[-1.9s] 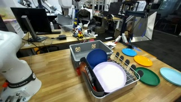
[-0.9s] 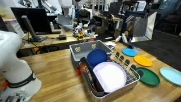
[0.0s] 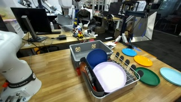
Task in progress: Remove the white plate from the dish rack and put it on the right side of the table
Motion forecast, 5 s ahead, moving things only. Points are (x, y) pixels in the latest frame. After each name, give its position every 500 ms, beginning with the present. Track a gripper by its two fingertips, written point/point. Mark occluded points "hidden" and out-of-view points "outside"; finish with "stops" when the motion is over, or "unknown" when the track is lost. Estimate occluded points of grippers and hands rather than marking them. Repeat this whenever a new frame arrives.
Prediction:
gripper: outside (175, 40)/(169, 45) (153, 52)/(145, 57) (145, 60)/(138, 67) (140, 62)/(133, 69) (140, 62)/(133, 69) (132, 64)/(126, 70) (125, 62)/(118, 69) (123, 65)/(116, 71) stops

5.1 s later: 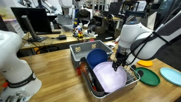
white plate: (109, 77) (109, 77) (109, 76) (109, 76) (111, 73) (113, 70) (113, 66) (113, 62) (113, 59) (119, 46) (126, 37)
gripper: (123, 66)/(116, 71) (120, 68)/(117, 70) (119, 67)/(118, 67) (119, 67)/(118, 67) (122, 63)/(121, 63) (124, 59)/(123, 60) (123, 55)/(123, 55) (123, 52)/(123, 53) (124, 47)/(123, 47) (130, 39)/(130, 39) (143, 32)/(142, 32)

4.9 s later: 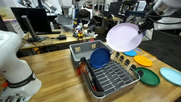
white plate: (124, 37) (130, 38) (130, 38) (130, 37) (134, 32) (133, 40) (132, 47) (131, 52) (131, 54) (130, 55) (129, 56)
gripper: (140, 33)/(139, 33) (146, 36)/(146, 36) (146, 36)/(145, 36) (146, 36)/(145, 35) (150, 35)/(150, 35) (148, 43)/(147, 43) (146, 50)/(145, 50) (145, 54)/(144, 54) (144, 56)/(144, 56) (143, 57)/(143, 57) (142, 58)/(141, 57)

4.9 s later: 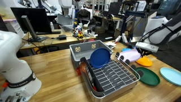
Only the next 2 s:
white plate: (129, 56) (128, 57) (127, 59) stops
gripper: (142, 57)/(142, 57) (141, 59)/(141, 58) (140, 61)/(140, 60) (143, 63)/(137, 62) (145, 56)/(134, 53)

